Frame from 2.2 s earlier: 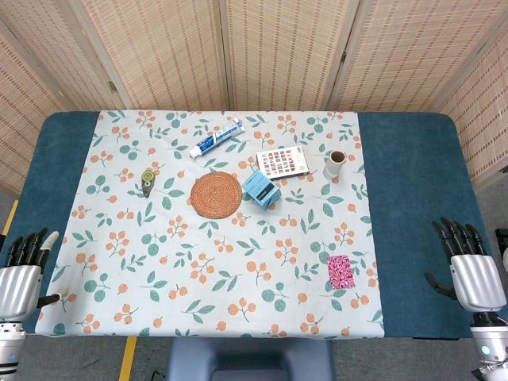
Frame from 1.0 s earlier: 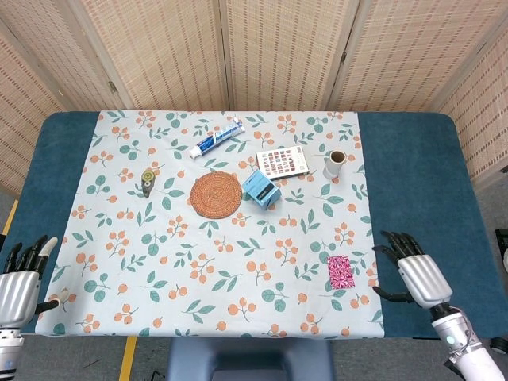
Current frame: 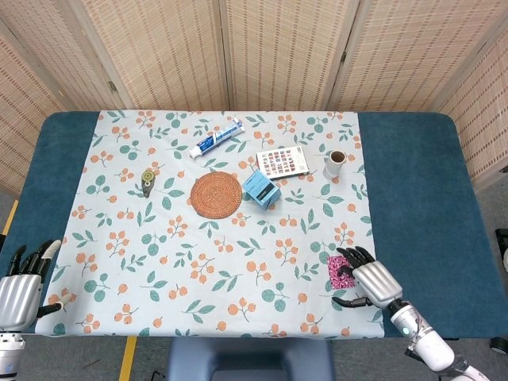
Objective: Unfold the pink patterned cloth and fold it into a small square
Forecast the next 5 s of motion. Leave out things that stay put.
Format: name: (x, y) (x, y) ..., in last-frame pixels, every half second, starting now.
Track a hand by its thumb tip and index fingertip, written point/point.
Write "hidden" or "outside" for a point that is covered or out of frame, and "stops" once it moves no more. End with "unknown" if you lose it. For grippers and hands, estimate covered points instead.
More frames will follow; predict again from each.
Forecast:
pink patterned card packet: (341, 271) (341, 271) (341, 270) (341, 270) (345, 267) (346, 265) (346, 264) (346, 264) (346, 262) (345, 253) (344, 242)
right robot hand: (333, 298)/(339, 274) (330, 295)/(337, 272) (337, 277)/(346, 256) (335, 297)/(342, 274) (335, 289)/(346, 274) (342, 275)/(351, 253) (354, 276)/(354, 241) (354, 281)/(348, 239) (348, 279)/(341, 237) (344, 270)/(338, 229) (343, 259)/(338, 219)

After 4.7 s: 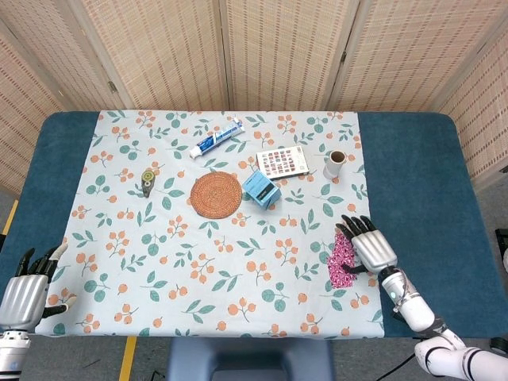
pink patterned card packet: (344, 248) (344, 239) stops
pink patterned card packet: (344, 265) (344, 265) (344, 265) (344, 265) (344, 265) (344, 265) (344, 265) (346, 264) (357, 261) stops
right robot hand: (342, 265)/(337, 225) (343, 255)/(339, 216) (342, 252)/(337, 211) (337, 264)/(331, 222) (333, 268)/(327, 227) (337, 266)/(332, 226) (338, 266)/(333, 225) (331, 263)/(327, 222) (348, 266)/(345, 225) (358, 262)/(359, 220) (338, 258)/(336, 217)

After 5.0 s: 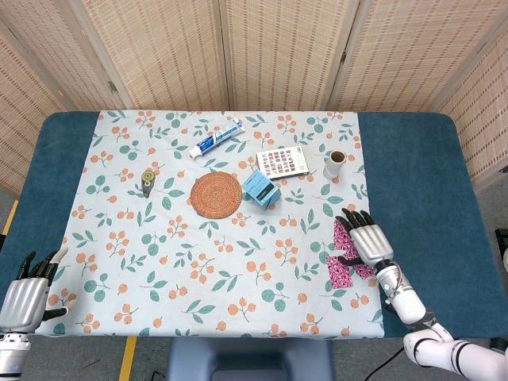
pink patterned card packet: (341, 271) (341, 271) (341, 271) (341, 271) (341, 271) (341, 271) (340, 272) (341, 270) (347, 258) (346, 242) (342, 235)
right robot hand: (338, 258)/(336, 217) (348, 256)/(348, 215) (347, 267)/(344, 224) (349, 287)/(343, 244) (344, 291)/(337, 252) (342, 290)/(335, 253) (341, 289)/(335, 254) (342, 287)/(338, 253) (347, 274)/(346, 242) (345, 258)/(346, 228) (340, 249)/(342, 220)

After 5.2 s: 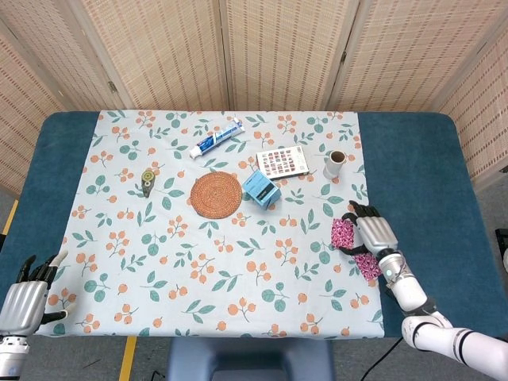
right robot hand: (339, 248)/(342, 218) (341, 249)/(344, 217) (342, 251)/(344, 217) (357, 274)/(354, 237) (366, 279)/(359, 243) (366, 280)/(359, 245) (369, 281)/(359, 245) (369, 282)/(359, 245) (368, 282)/(358, 246) (368, 282)/(360, 246) (361, 268)/(359, 238)

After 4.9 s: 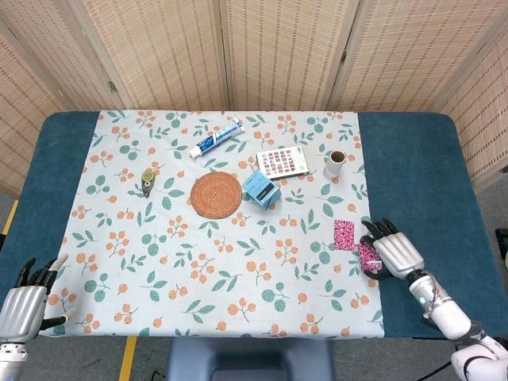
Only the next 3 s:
pink patterned card packet: (370, 257) (355, 240) (344, 235) stops
left robot hand: (75, 310)/(67, 255) (74, 310)/(66, 256) (74, 310)/(65, 257) (75, 310)/(67, 256) (76, 309)/(68, 256) (75, 304)/(65, 251) (68, 295)/(58, 245)
right robot hand: (364, 271)/(361, 241) (348, 253)/(350, 225) (337, 249)/(339, 220) (339, 249)/(341, 217) (340, 251)/(342, 217) (359, 252)/(365, 214) (392, 267)/(402, 226)

